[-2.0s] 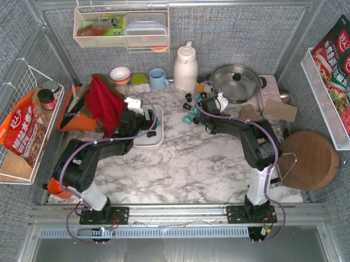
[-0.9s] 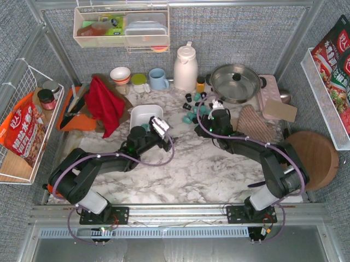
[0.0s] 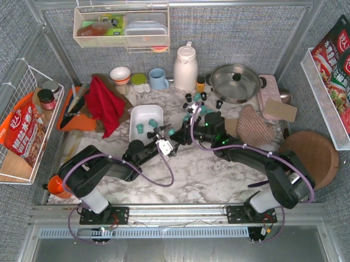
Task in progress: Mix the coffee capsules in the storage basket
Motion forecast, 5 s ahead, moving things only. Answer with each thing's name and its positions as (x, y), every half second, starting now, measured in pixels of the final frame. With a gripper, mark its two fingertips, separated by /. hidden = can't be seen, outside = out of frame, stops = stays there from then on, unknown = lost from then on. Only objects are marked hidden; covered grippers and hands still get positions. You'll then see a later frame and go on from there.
teal coffee capsule: (172, 132) (173, 134) (159, 129) (154, 125) (153, 127) stops
teal coffee capsule: (187, 120) (187, 120) (187, 120) hidden hidden (189, 121) (189, 121) (190, 121) hidden (180, 126) (180, 130)
robot's left gripper: (171, 125)/(182, 141) (175, 131)/(180, 139) (158, 125)/(166, 131) (144, 118)/(152, 119) (140, 118)/(156, 120) (136, 118)/(153, 120) (137, 119)/(154, 121) (143, 119)/(159, 124) (165, 125)/(176, 140) (168, 119)/(180, 134) (173, 121)/(184, 138)
robot's right gripper: (170, 136)/(173, 134) (171, 139)/(174, 136) (181, 126)/(187, 122) (183, 120)/(189, 115) (184, 121)/(189, 116) (182, 122)/(186, 117) (181, 125)/(185, 119) (183, 122)/(186, 117) (181, 122)/(186, 120) (175, 120)/(178, 120) (174, 127)/(177, 126)

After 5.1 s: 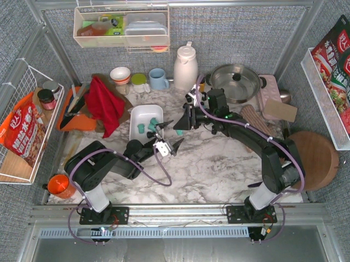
teal coffee capsule: (179, 132) (178, 134) (177, 135) hidden hidden hidden hidden hidden hidden (146, 122) (146, 122)
black coffee capsule: hidden hidden hidden hidden (196, 121) (196, 121) (197, 122) (198, 124) (191, 130) (181, 129) (177, 130)
robot's left gripper: (174, 121)/(184, 138) (178, 126)/(183, 136) (177, 127)/(182, 137) (163, 120)/(171, 127) (145, 106)/(154, 109) (145, 115)/(153, 114) (142, 116)/(154, 115) (146, 115)/(163, 119) (165, 123)/(177, 138) (176, 123)/(185, 140) (178, 122)/(188, 139)
robot's right gripper: (174, 128)/(177, 126) (172, 131)/(174, 130) (173, 131)/(181, 128) (189, 117)/(204, 113) (201, 110)/(210, 111) (193, 114)/(201, 115) (195, 117)/(202, 119) (196, 121)/(201, 122) (189, 129)/(193, 129) (178, 129)/(181, 127) (174, 129)/(177, 127)

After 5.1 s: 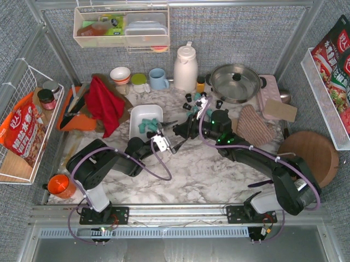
black coffee capsule: (176, 130) (174, 131) (166, 132) hidden hidden hidden (144, 128) hidden (144, 128) stops
teal coffee capsule: (191, 116) (191, 116) hidden (191, 116) (192, 116) (192, 116) (193, 117) (196, 117) hidden hidden (175, 133)
robot's left gripper: (178, 122)/(187, 139) (179, 126)/(184, 134) (164, 124)/(172, 131) (152, 118)/(160, 122) (147, 113)/(155, 115) (140, 112)/(157, 115) (138, 111)/(155, 116) (161, 119)/(174, 132) (175, 123)/(186, 139) (177, 122)/(187, 138) (177, 124)/(186, 138)
robot's right gripper: (173, 129)/(176, 127) (172, 132)/(175, 130) (180, 121)/(189, 118) (186, 114)/(193, 110) (188, 117)/(193, 112) (187, 115)/(192, 111) (188, 116)/(191, 114) (189, 121)/(193, 119) (181, 126)/(184, 125) (175, 133)/(177, 130) (173, 135)/(175, 133)

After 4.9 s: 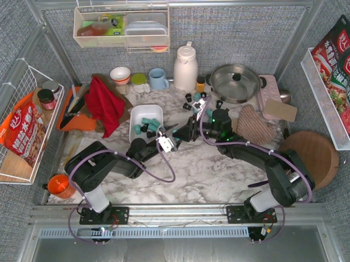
teal coffee capsule: (176, 133) (171, 132) (164, 130) hidden hidden hidden hidden hidden (150, 118) stops
robot's left gripper: (178, 125)/(186, 137) (178, 127)/(184, 136) (169, 127)/(176, 134) (153, 112)/(162, 116) (150, 112)/(158, 113) (142, 110)/(158, 113) (143, 108)/(159, 112) (143, 110)/(159, 114) (143, 111)/(159, 116) (160, 119)/(173, 131) (170, 121)/(181, 138)
robot's right gripper: (173, 134)/(175, 132) (172, 135)/(174, 133) (175, 133)/(181, 127) (187, 120)/(198, 118) (196, 109)/(207, 108) (200, 107)/(208, 107) (199, 110)/(206, 110) (199, 113)/(210, 114) (199, 114)/(206, 115) (193, 115)/(200, 115) (179, 127)/(184, 124)

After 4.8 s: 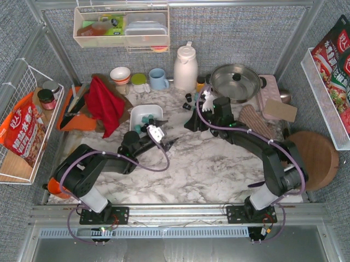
teal coffee capsule: hidden hidden (174, 131) (172, 132) (169, 129) (155, 113) (156, 115) (156, 115) (156, 115) (156, 115) hidden
robot's left gripper: (168, 122)/(179, 138) (171, 120)/(182, 137) (173, 123)/(181, 136) (176, 127)/(181, 135) (173, 127)/(178, 134) (150, 107)/(157, 110) (140, 107)/(156, 111) (138, 107)/(155, 112) (138, 110)/(155, 112) (141, 115)/(157, 116) (153, 117)/(167, 122)
robot's right gripper: (184, 125)/(190, 123) (175, 132)/(178, 128) (172, 134)/(175, 130) (171, 135)/(175, 131) (172, 135)/(177, 129) (180, 125)/(190, 120) (188, 111)/(198, 110) (193, 111)/(201, 111) (194, 110)/(199, 109) (194, 110)/(199, 109) (197, 111)/(202, 110)

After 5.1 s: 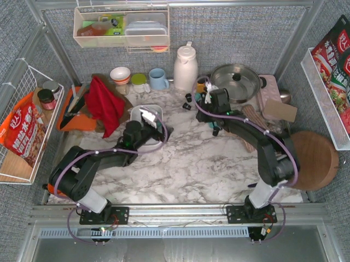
teal coffee capsule: hidden (179, 134) (177, 135) (176, 136) (177, 135) (174, 132) hidden hidden (149, 121) (149, 121) hidden
robot's left gripper: (160, 120)/(173, 129) (174, 127)/(184, 143) (177, 128)/(187, 145) (177, 128)/(186, 142) (177, 129)/(184, 140) (176, 129)/(183, 137) (159, 111)/(168, 116) (144, 112)/(153, 112) (137, 110)/(148, 109) (135, 110)/(148, 109) (141, 113)/(155, 114)
robot's right gripper: (196, 116)/(201, 116) (183, 136)/(186, 133) (175, 139)/(177, 136) (175, 140)/(178, 137) (175, 139)/(178, 135) (174, 138)/(182, 131) (191, 128)/(202, 124) (208, 130)/(220, 129) (212, 133)/(225, 134) (212, 133)/(223, 135) (212, 132)/(222, 134)

